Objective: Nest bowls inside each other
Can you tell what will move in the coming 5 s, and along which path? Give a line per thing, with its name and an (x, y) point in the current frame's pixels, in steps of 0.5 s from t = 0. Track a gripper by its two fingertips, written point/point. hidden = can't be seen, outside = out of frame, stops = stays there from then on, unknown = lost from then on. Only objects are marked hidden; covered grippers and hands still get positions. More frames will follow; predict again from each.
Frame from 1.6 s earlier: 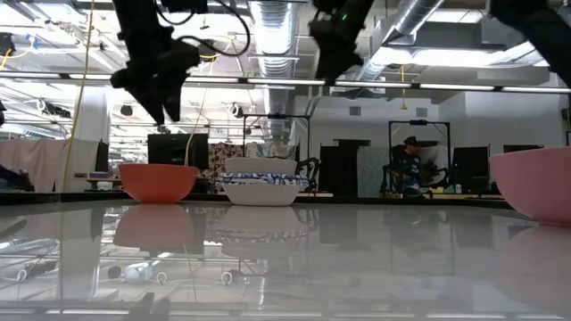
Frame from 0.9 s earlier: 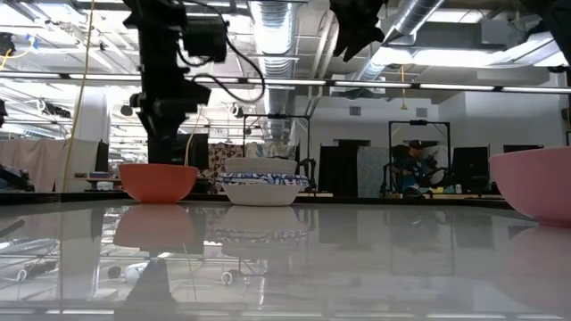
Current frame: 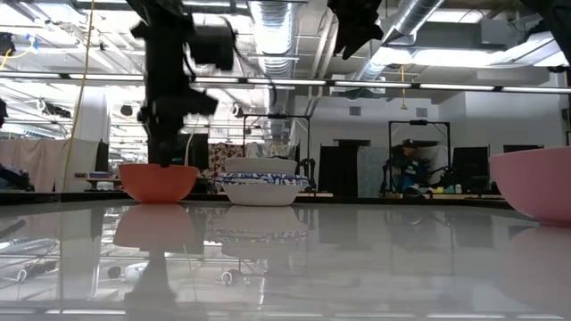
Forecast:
orange bowl: (158, 183) (158, 183) (158, 183) (161, 174) (175, 130) (191, 105) (209, 106) (224, 104) (235, 98) (242, 95) (247, 91)
robot's left gripper: (167, 165)/(167, 165) (164, 130)/(166, 129) (165, 163)/(168, 167) (161, 194)/(161, 195) (175, 156)/(175, 156) (181, 96)/(181, 96) (187, 124)/(187, 124) (193, 120)/(193, 120) (207, 113)/(207, 113) (213, 110)/(212, 111) (220, 86)/(208, 94)
robot's right gripper: (335, 52)/(342, 59) (333, 52)/(341, 59) (334, 52)/(342, 59) (335, 53)/(343, 60) (336, 54)/(344, 61) (317, 39)/(326, 50) (279, 57)/(289, 69) (252, 70)/(265, 81) (260, 83)/(271, 89) (267, 94)/(268, 94) (265, 91)/(266, 91)

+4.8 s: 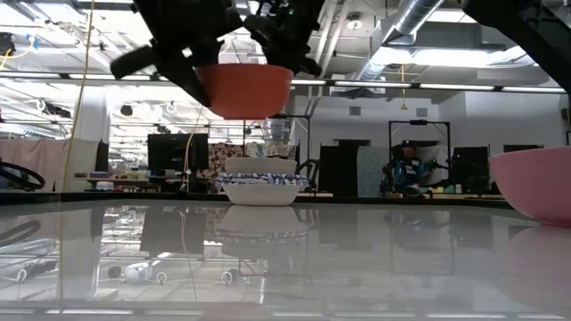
orange bowl: (244, 91) (250, 91) (256, 90) (261, 92) (262, 114) (262, 142) (263, 150) (263, 157) (260, 161) (254, 164) (247, 166)
white bowl: (261, 193) (261, 193) (261, 193) (261, 193) (261, 193) (261, 193) (261, 193) (261, 193) (258, 193) (252, 193) (250, 193)
blue patterned bowl: (262, 185) (262, 185) (262, 185) (262, 185) (262, 185) (262, 185) (262, 185) (262, 185) (258, 185) (253, 185) (250, 185)
beige bowl: (260, 172) (260, 172) (260, 172) (260, 172) (260, 172) (260, 172) (260, 172) (260, 172) (258, 171) (254, 169) (247, 171)
robot's left gripper: (217, 101)/(208, 107) (221, 56)/(210, 65) (203, 23)/(201, 25) (188, 21)/(196, 14) (176, 38)/(186, 29) (172, 51)/(182, 44) (172, 52)/(182, 44) (172, 52)/(182, 44) (172, 52)/(181, 45) (176, 58)/(186, 52) (187, 80)/(195, 77)
robot's right gripper: (268, 94)/(268, 94) (266, 90)/(266, 91) (269, 94)/(269, 94) (278, 100)/(278, 100) (277, 127)/(278, 127) (281, 150)/(282, 150) (282, 152)/(283, 152) (281, 151)/(282, 151) (279, 169)/(279, 169) (272, 165)/(279, 169) (261, 124)/(273, 134)

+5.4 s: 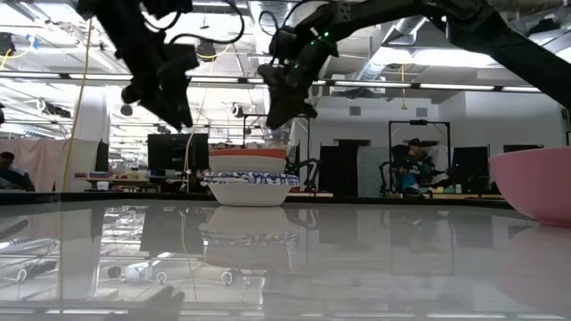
robot's left gripper: (182, 128)/(191, 124) (175, 148)/(186, 144) (173, 154)/(185, 151) (195, 169)/(200, 168) (210, 192)/(210, 192) (222, 181)/(222, 181) (223, 185)/(224, 185) (240, 167)/(244, 157) (249, 159)/(254, 144) (247, 161)/(252, 145) (242, 166)/(248, 150)
robot's right gripper: (267, 123)/(271, 127) (272, 137)/(272, 137) (270, 152)/(270, 152) (281, 85)/(281, 85) (335, 38)/(335, 39) (360, 31)/(360, 32) (427, 51)/(428, 51) (541, 91)/(552, 96) (554, 131)/(558, 134) (528, 152)/(524, 152) (521, 172)/(507, 170)

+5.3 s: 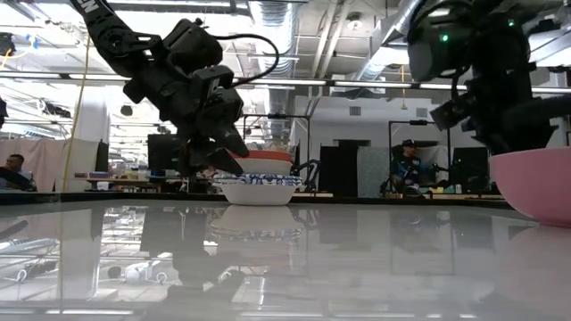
pink bowl: (555, 185) (537, 184) (434, 154) (342, 137) (283, 131) (258, 118) (253, 122) (255, 145) (260, 154) stops
robot's left gripper: (240, 167)/(246, 151) (237, 163)/(244, 146) (236, 112)/(242, 92) (195, 109)/(201, 92) (162, 124)/(170, 111) (162, 127)/(170, 116) (162, 129)/(172, 119) (163, 129)/(172, 119) (163, 129)/(172, 119) (185, 112)/(195, 101) (194, 104)/(204, 93)
robot's right gripper: (528, 186)/(512, 183) (513, 179)/(512, 179) (429, 149)/(429, 149) (338, 137)/(338, 137) (301, 144)/(302, 144) (270, 121)/(271, 121) (279, 127)/(280, 127) (279, 157)/(279, 158) (280, 163)/(283, 165) (276, 146)/(289, 153) (282, 137)/(294, 142)

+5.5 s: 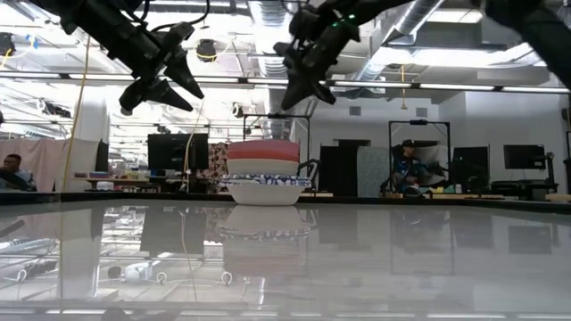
robot's left gripper: (193, 106)/(202, 95) (194, 105)/(203, 94) (194, 105)/(203, 94) (194, 105)/(203, 94) (224, 38)/(226, 20) outside outside outside outside outside outside
robot's right gripper: (282, 110)/(283, 110) (287, 95)/(287, 95) (281, 131)/(281, 131) (280, 131)/(280, 131) (328, 1)/(328, 5) outside outside outside outside outside outside

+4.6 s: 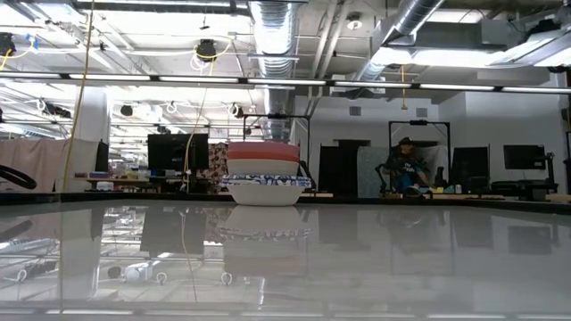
robot's left gripper: outside outside outside outside (132, 25)/(131, 6) (142, 37)/(141, 18) (152, 46)/(148, 27) (150, 61)/(146, 42) (141, 93)/(135, 74) (135, 79)/(124, 58) (127, 47)/(109, 27)
robot's right gripper: outside outside outside outside outside outside outside outside outside (471, 34)/(468, 37) (462, 73)/(459, 76)

